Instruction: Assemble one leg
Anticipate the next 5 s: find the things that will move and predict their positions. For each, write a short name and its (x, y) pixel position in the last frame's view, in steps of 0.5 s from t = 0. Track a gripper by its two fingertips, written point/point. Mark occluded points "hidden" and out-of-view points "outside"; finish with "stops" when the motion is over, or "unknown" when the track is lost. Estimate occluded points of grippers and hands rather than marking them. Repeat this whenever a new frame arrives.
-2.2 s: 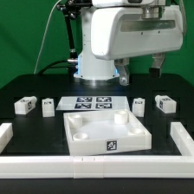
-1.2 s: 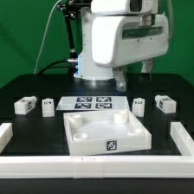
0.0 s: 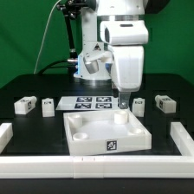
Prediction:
white square tabletop: (105, 133) (105, 133) (105, 133) (105, 133) (106, 134) (107, 135) (112, 136) (125, 138) (137, 140) (139, 143) (137, 142)
gripper: (122, 107)/(117, 98) (112, 107)/(107, 98) (107, 111)/(101, 101) (98, 125)/(93, 113) (97, 125)/(94, 117) (95, 121)/(95, 120) (95, 121)/(95, 120) (112, 123)/(112, 122) (130, 124)/(130, 123) (128, 128)/(127, 127) (126, 131)/(125, 125)

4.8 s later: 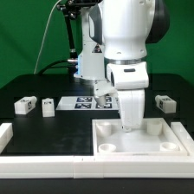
gripper: (126, 128)/(126, 127) (127, 134)/(124, 123) (128, 135)/(123, 122) (135, 111)/(134, 101) (134, 107)/(137, 97) (130, 105)/(146, 98) (147, 101)/(170, 97) (151, 100)/(174, 96) (153, 96)/(175, 93) (153, 99)/(174, 97) (154, 104)/(175, 101)

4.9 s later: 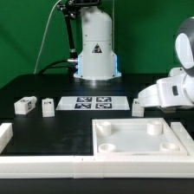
white table leg: (166, 104) (164, 104) (163, 104) (162, 99) (162, 83) (159, 88) (149, 90) (154, 90) (169, 88) (173, 89) (192, 89)
gripper: (154, 104)/(175, 101) (154, 106)/(174, 104) (160, 106)/(169, 104) (160, 101)/(169, 100) (160, 82)/(170, 81) (162, 91)/(172, 89) (140, 86)/(152, 84) (148, 85)/(159, 83) (163, 82)/(176, 81) (162, 83)/(175, 82) (190, 80)/outside

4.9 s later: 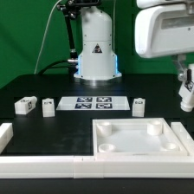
white table leg: (192, 87) (190, 96) (186, 105) (183, 112) (179, 117) (179, 118) (180, 117) (181, 116) (179, 119) (174, 123) (171, 125)
gripper: (186, 76)/outside (192, 84)/outside (179, 95)/outside (176, 103)/(190, 100) (172, 107)/(186, 105) (170, 114)/(184, 111) (164, 115)/(179, 113) (170, 110)/(184, 108) (170, 112)/(184, 109) (165, 116)/(179, 114) (165, 119)/(178, 117)

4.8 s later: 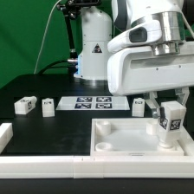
white square tabletop: (135, 142) (137, 142) (139, 142) (141, 143) stops
white table leg: (171, 124) (171, 126) (172, 128) (172, 129) (172, 129) (172, 129) (172, 129) (171, 129) (173, 129) stops
gripper: (163, 117)/(176, 115) (168, 123)/(181, 120) (161, 124)/(188, 119) (159, 124)/(190, 119) (159, 125)/(189, 119) (159, 122)/(189, 114) (159, 123)/(186, 116) (166, 121)/(180, 118) (164, 122)/(182, 121) (162, 121)/(178, 124) (160, 121)/(179, 125)

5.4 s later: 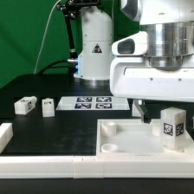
gripper: (151, 123)/(188, 126) (158, 124)/outside (157, 126)/(189, 120) (165, 125)/(182, 122) (165, 125)/(182, 125) (162, 125)/(178, 127) (162, 123)/(180, 128) (154, 123)/(191, 126) (157, 127)/outside (160, 128)/(189, 123) (167, 127)/(182, 124)

